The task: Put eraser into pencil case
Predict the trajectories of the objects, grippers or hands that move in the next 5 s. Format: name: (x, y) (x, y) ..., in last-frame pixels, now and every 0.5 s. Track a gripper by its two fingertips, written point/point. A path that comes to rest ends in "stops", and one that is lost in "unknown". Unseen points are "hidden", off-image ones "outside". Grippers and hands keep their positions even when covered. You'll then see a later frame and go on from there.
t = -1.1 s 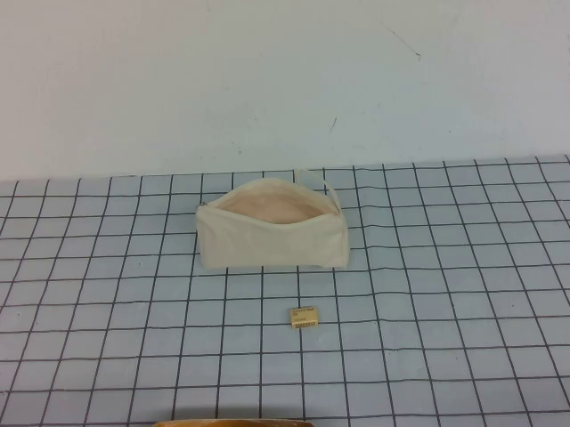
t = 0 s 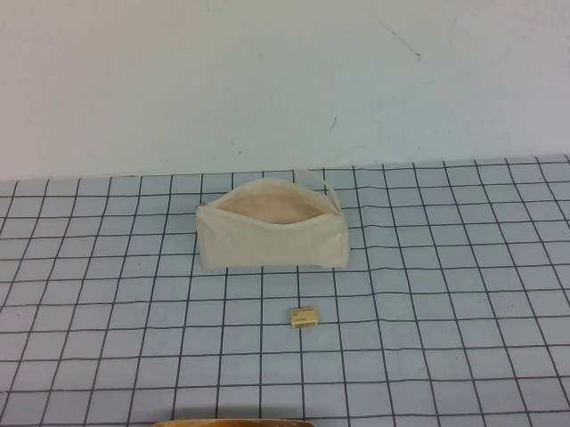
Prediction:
robot's right gripper: outside outside outside outside (388, 244)/(388, 244) (307, 305)/(308, 302) (290, 326)/(328, 299) (284, 331)/(324, 313) (295, 329)/(317, 318) (244, 233)/(267, 219) (249, 194)/(273, 176)

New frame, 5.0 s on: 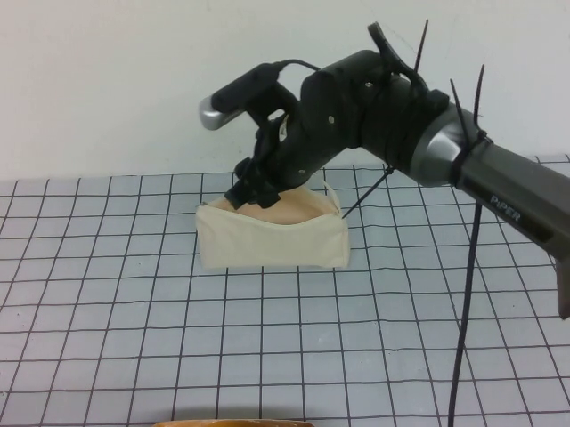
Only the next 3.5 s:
robot's right gripper: (249, 194)/(273, 176) (304, 142)/(307, 140) (372, 117)/(372, 117) (542, 345)/(542, 345) outside outside outside outside

